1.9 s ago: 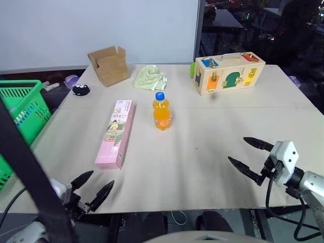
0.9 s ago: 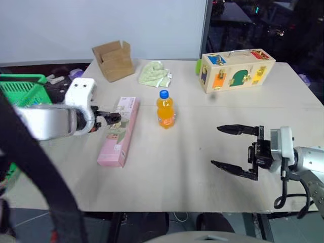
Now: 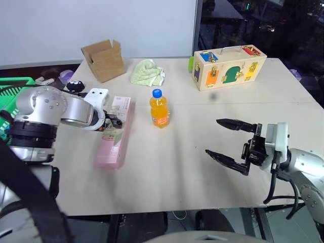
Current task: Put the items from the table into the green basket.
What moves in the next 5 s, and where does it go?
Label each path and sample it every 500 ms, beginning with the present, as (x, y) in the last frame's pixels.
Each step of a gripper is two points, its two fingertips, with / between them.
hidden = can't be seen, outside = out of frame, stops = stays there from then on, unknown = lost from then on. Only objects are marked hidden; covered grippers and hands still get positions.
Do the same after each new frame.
long pink carton: (114, 132) (115, 132) (108, 133) (106, 133) (97, 123) (31, 64) hidden (2, 99) hidden hidden (4, 100)
orange soda bottle: (159, 109) (155, 110) (154, 109) (153, 108) (153, 108) (160, 107) (163, 106) (164, 107) (165, 107) stops
left gripper: (117, 126)/(123, 124) (120, 128)/(127, 126) (112, 125)/(119, 121) (115, 131)/(121, 130) (106, 126)/(111, 123) outside outside outside outside outside outside
right gripper: (216, 120)/(205, 150) (215, 123)/(204, 151) (214, 123)/(203, 152) (213, 123)/(202, 152) (210, 121)/(199, 151) (183, 110)/(173, 142) (165, 103)/(155, 137) (156, 99)/(147, 136) (146, 94)/(138, 134) (141, 95)/(135, 134) (141, 94)/(134, 132)

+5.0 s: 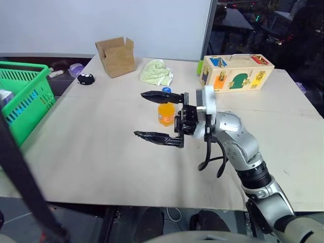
orange soda bottle: (167, 107) (165, 108) (165, 108) (158, 109) (151, 111) (145, 112) (140, 113) hidden hidden hidden hidden
left gripper: outside outside (9, 70)/(42, 71) (95, 91)/(117, 98) (139, 103)/(154, 115) (143, 105)/(157, 114) (142, 108)/(153, 115) outside outside outside outside
right gripper: (141, 94)/(134, 132) (141, 94)/(134, 133) (144, 96)/(137, 133) (185, 104)/(175, 130) (215, 114)/(202, 134) (220, 117)/(206, 136) (221, 118)/(207, 139) (203, 115)/(193, 140) (180, 110)/(174, 142) (171, 108)/(167, 143) (173, 109)/(170, 144)

